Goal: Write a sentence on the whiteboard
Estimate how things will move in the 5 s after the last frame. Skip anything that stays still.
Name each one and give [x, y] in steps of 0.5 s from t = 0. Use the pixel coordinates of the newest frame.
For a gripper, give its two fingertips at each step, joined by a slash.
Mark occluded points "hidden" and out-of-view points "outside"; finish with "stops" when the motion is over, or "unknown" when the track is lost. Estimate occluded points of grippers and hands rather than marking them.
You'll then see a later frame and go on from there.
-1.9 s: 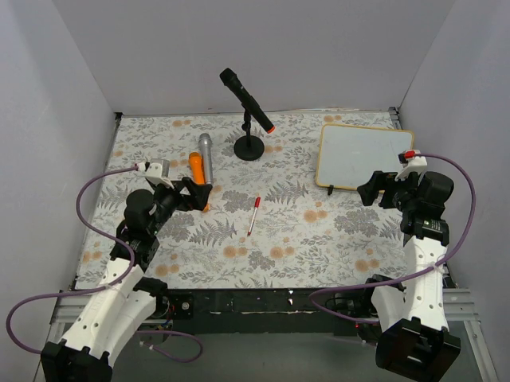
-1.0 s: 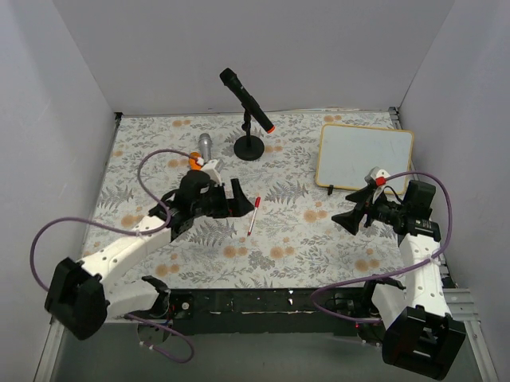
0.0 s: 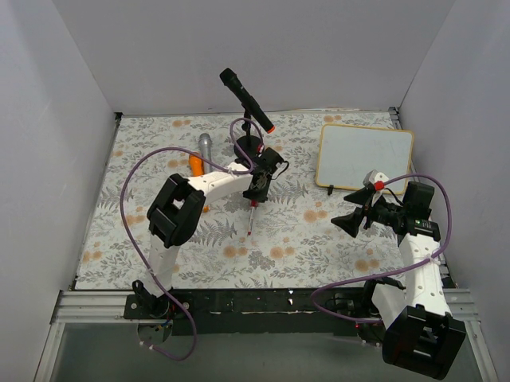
white marker pen: [253, 216] [253, 216] [253, 215] [276, 206] [287, 198] [288, 194] [291, 203] [295, 215] [294, 218] [288, 220] [282, 221]
red marker cap: [254, 202] [255, 202] [259, 201] [278, 190] [286, 180] [283, 176] [281, 191] [282, 208] [280, 214] [272, 216] [264, 219]
robot's left gripper: [252, 199]/[257, 201] [252, 201]/[257, 203] [257, 202]/[259, 203] [281, 187]/[283, 187] [286, 178]/[288, 177] [282, 178]/[284, 177] [247, 182]/[261, 180] [272, 212]/[282, 213] [283, 215]/[289, 216] [286, 214]/[288, 214] [271, 225]/[272, 225]
robot's right gripper: [331, 218]/[344, 197] [331, 219]/[343, 198] [330, 221]/[342, 199] [303, 225]/[309, 210] [288, 206]/[295, 200] [284, 199]/[284, 199] [293, 201]/[293, 201] [296, 221]/[296, 220] [296, 222]/[296, 221] [297, 223]/[297, 223] [303, 222]/[302, 205]

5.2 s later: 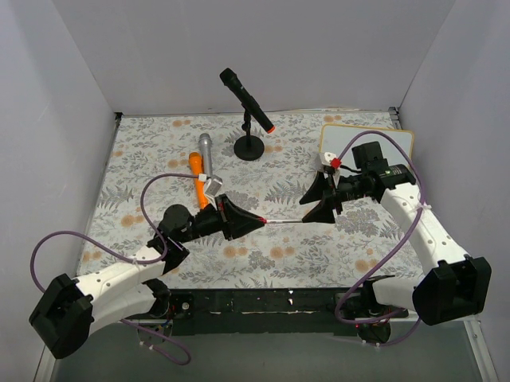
white marker pen: [280, 221] [281, 215] [282, 209] [285, 216] [289, 224] [288, 226] [282, 217] [285, 208] [286, 207] [286, 209] [307, 205]
red marker cap: [261, 220] [262, 215] [264, 210] [267, 219] [272, 230] [272, 234] [267, 232] hidden hidden hidden hidden
robot's left gripper: [263, 220]/[264, 221] [267, 210]/[267, 211] [268, 208]/[269, 210] [260, 194]/[268, 222] [279, 233]/[282, 254] [282, 240]/[282, 243] [277, 233]/[278, 235] [284, 223]/[285, 225] [285, 221]/[286, 223] [284, 223]/[285, 225] [268, 232]/[269, 234]
robot's right gripper: [301, 219]/[299, 202] [293, 219]/[288, 207] [287, 210]/[287, 209] [294, 226]/[294, 224] [292, 229]/[292, 228] [292, 229]/[292, 227] [294, 219]/[287, 198] [283, 219]/[278, 207] [281, 213]/[279, 209] [280, 211]/[280, 210] [304, 190]/[303, 188]

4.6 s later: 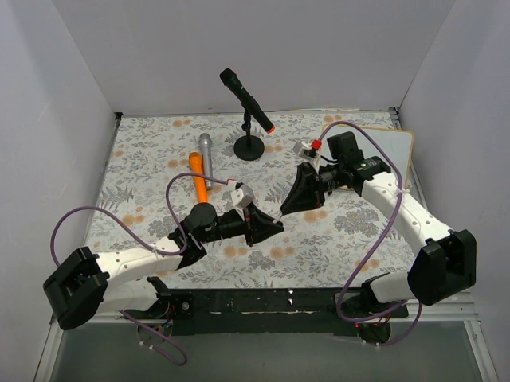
white marker pen: [286, 210] [314, 204] [333, 199] [335, 199] [338, 198] [341, 197] stops
yellow-framed whiteboard: [364, 158] [364, 158] [364, 158] [364, 158] [364, 158] [364, 158] [364, 158] [353, 161] [341, 165] [328, 171] [319, 173]
robot's left gripper: [282, 224]/[283, 227] [266, 230]/[267, 232] [258, 229]/[260, 229] [246, 221]/[259, 221] [252, 198]/[273, 201] [294, 176]/[308, 179] [310, 169]/[319, 170] [320, 175]/[323, 175] [316, 184]/[316, 185] [293, 201]/[293, 201] [283, 205]/[284, 205]
robot's right gripper: [282, 209]/[281, 208] [309, 192]/[309, 190] [332, 196]/[332, 195] [334, 195]/[335, 194] [335, 195]/[336, 194] [341, 194]/[342, 192] stops

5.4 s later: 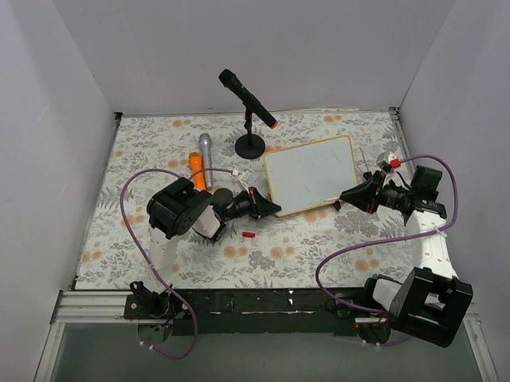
yellow-framed whiteboard: [311, 175] [317, 169] [323, 164] [326, 161] [327, 161] [327, 161] [328, 161] [328, 161] [325, 162] [320, 159] [307, 173]
robot's left gripper: [279, 207]/[280, 207] [285, 197]/[286, 197] [291, 189]/[292, 189] [295, 187]/[295, 187] [294, 185]/[296, 185] [298, 176]/[302, 176] [299, 161]/[304, 162] [301, 159]/[302, 159] [298, 162]/[298, 162] [295, 156]/[295, 156] [277, 162]/[278, 162]

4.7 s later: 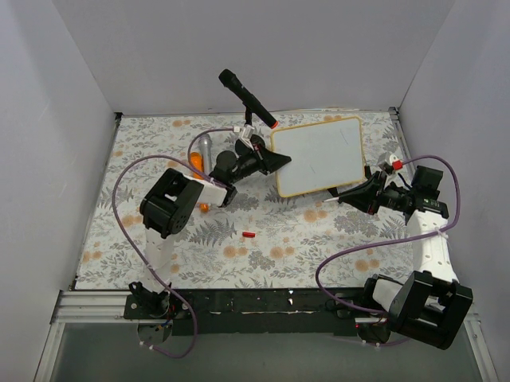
white marker pen: [342, 198] [328, 202] [317, 206] [315, 205] [313, 203] [311, 202] [308, 205] [303, 207] [302, 205] [303, 205] [310, 202]
yellow-framed whiteboard: [318, 157] [298, 187] [283, 209] [286, 211] [290, 212] [295, 210] [299, 211] stops
robot's left gripper: [290, 157]/[291, 157] [265, 179]/[266, 179] [253, 215]/[253, 215] [259, 221]/[260, 221] [266, 215]/[267, 215] [269, 212]/[270, 212] [274, 213]/[275, 214] [273, 214]/[273, 214] stops
robot's right gripper: [340, 195]/[341, 193] [331, 192]/[331, 190] [311, 207]/[311, 204] [306, 206]/[306, 204] [307, 203]/[308, 200] [305, 201]/[305, 198] [303, 206]/[303, 203] [298, 206]/[297, 204] [296, 204]/[296, 201] [297, 205]/[296, 203] [303, 201]/[303, 198]

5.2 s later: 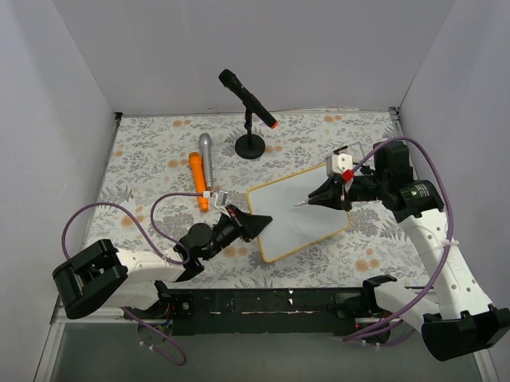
white marker pen: [313, 200] [312, 195] [310, 189] [314, 187] [318, 187] [315, 187] [307, 186] [295, 182] [292, 182] [292, 186] [292, 187]
yellow-framed whiteboard: [298, 213] [299, 208] [301, 204] [294, 192] [286, 180] [292, 182] [295, 187] [293, 194] [288, 194] [288, 193] [289, 198]
robot's left gripper: [271, 216]/[272, 216] [272, 213]/[273, 213] [277, 208]/[278, 208] [273, 201]/[274, 201] [264, 188]/[264, 188] [273, 186]/[274, 186] [273, 197]/[273, 197] [265, 202]/[265, 202] [265, 204]/[266, 204] [265, 198]/[266, 198] [267, 201]/[268, 202]
robot's right gripper: [307, 200]/[307, 197] [306, 197]/[306, 194] [304, 186]/[304, 184] [306, 188]/[306, 185] [313, 185]/[314, 183] [313, 186]/[314, 183] [301, 184]/[301, 182] [287, 180]/[287, 178] [286, 184]/[286, 181] stops

